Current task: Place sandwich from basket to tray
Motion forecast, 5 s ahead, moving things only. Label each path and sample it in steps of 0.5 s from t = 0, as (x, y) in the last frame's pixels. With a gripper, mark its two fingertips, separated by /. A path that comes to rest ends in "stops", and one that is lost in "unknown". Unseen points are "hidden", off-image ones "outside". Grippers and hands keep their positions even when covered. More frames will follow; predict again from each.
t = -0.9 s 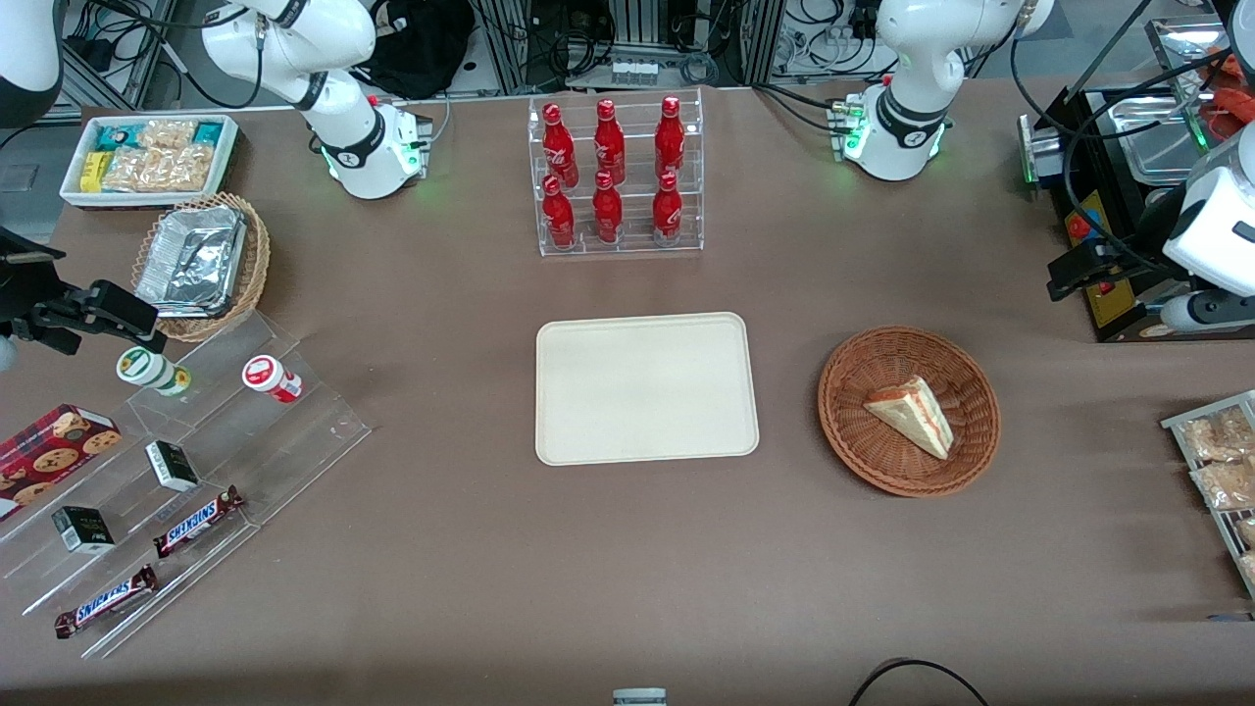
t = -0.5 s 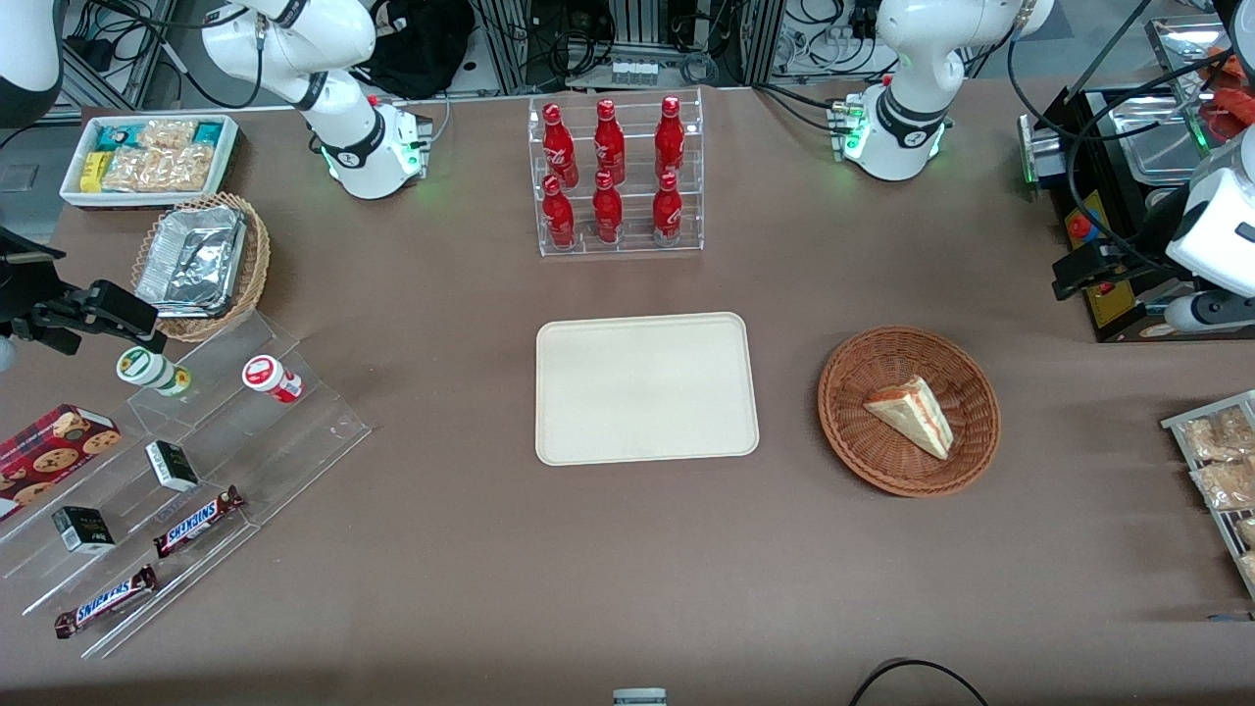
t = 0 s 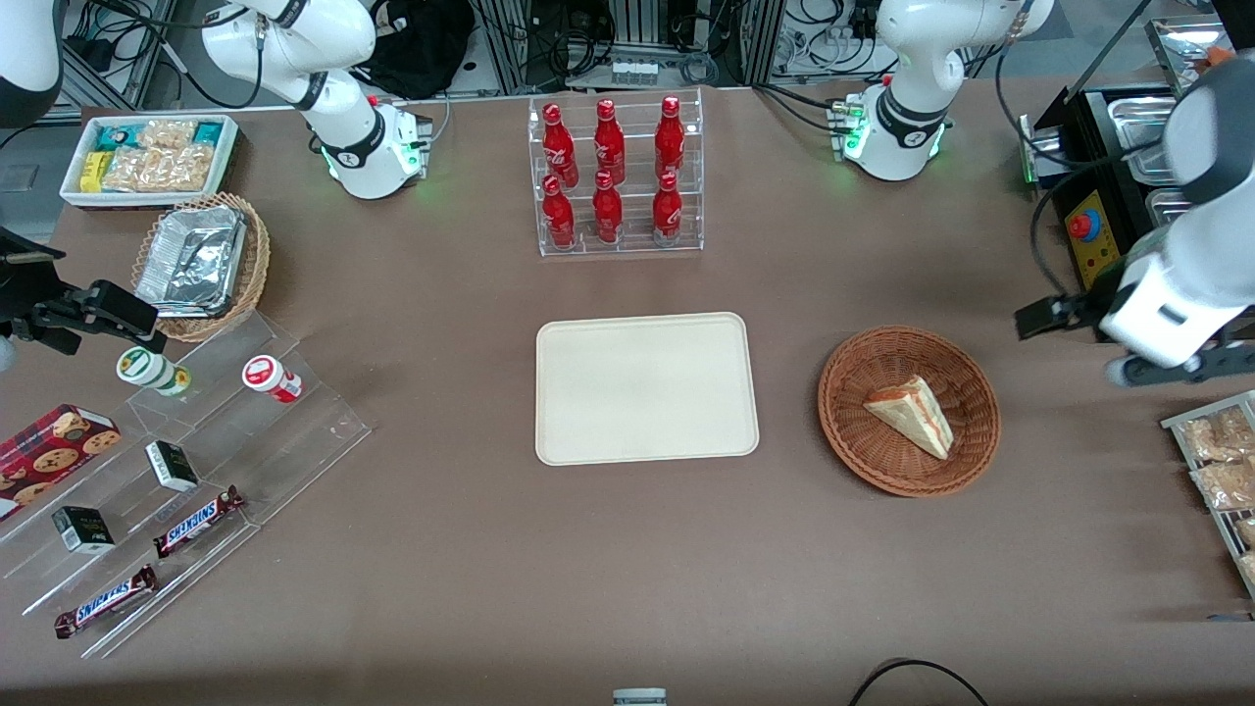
triangular sandwich: (912, 416) (912, 416) (912, 416) (912, 416) (912, 416) (918, 418) (906, 406) (809, 389) (700, 383) (662, 382) (647, 380)
gripper: (1023, 332)/(1096, 322) (970, 378)/(1030, 361) (926, 387)/(970, 358) (906, 396)/(941, 359) (895, 408)/(928, 374) (906, 410)/(919, 395) (911, 389)/(917, 383) (790, 352)/(798, 348) (684, 349)/(692, 347) (654, 359)/(661, 358) (642, 354)/(650, 353)

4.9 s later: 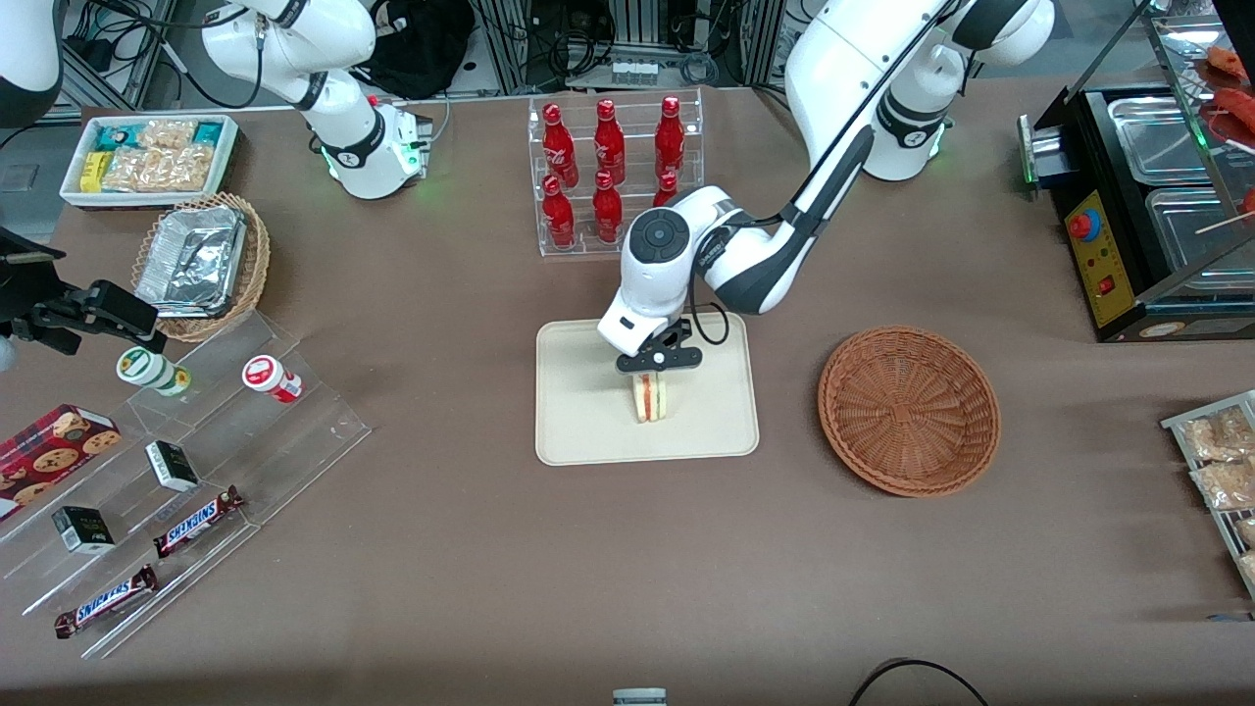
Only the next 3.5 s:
gripper: (643, 354)/(650, 353) (626, 356)/(658, 353) (622, 349)/(678, 342) (710, 334)/(772, 314) (876, 319)/(945, 291) (985, 298)/(1060, 278) (1012, 274)/(1092, 261) (1021, 276)/(1101, 262)

